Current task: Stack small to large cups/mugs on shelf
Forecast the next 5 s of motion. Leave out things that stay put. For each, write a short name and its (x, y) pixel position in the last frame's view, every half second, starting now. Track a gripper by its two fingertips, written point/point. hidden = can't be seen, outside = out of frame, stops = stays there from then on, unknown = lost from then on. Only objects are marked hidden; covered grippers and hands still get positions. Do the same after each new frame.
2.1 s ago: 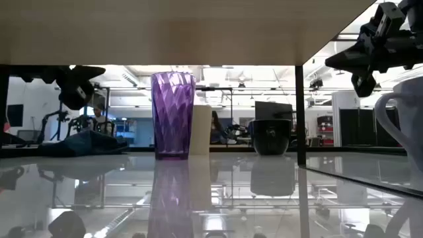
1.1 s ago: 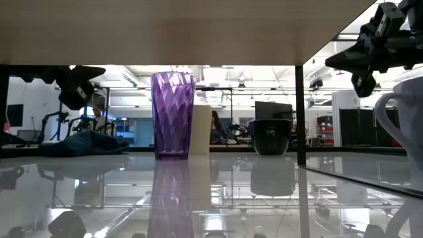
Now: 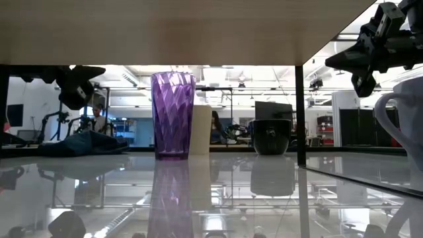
purple faceted tumbler: (173, 116) (173, 116) (173, 116) (173, 116) (173, 116) (173, 116) (173, 116) (173, 116) (172, 115) (153, 32) hidden
left gripper: (106, 69)/(104, 71) (106, 69)/(104, 71) outside outside outside (158, 73)/(167, 71) (162, 83)/(171, 78) (166, 91)/(173, 85) (167, 97)/(168, 93) outside outside
right gripper: (325, 61)/(326, 64) (325, 61)/(326, 64) (325, 65)/(325, 68) (324, 70)/(325, 73) (324, 67)/(324, 70) stops

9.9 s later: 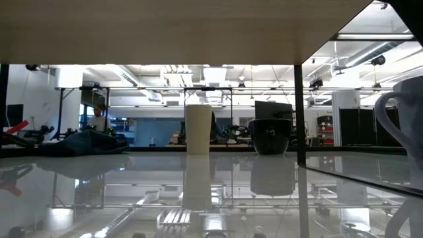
right gripper: outside outside (211, 80)/(218, 85) (206, 97)/(216, 104) (206, 112)/(213, 119) (208, 118)/(212, 124) outside outside outside outside outside

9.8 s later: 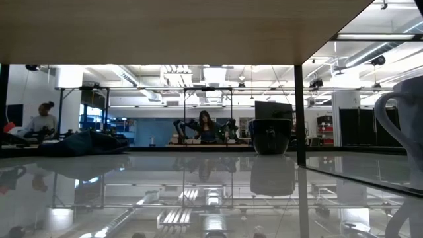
right gripper: outside outside outside outside (275, 118)/(288, 118) (276, 117)/(289, 117) (277, 116)/(289, 115) (280, 126)/(293, 126) (283, 136)/(295, 137) (287, 130)/(292, 131) outside

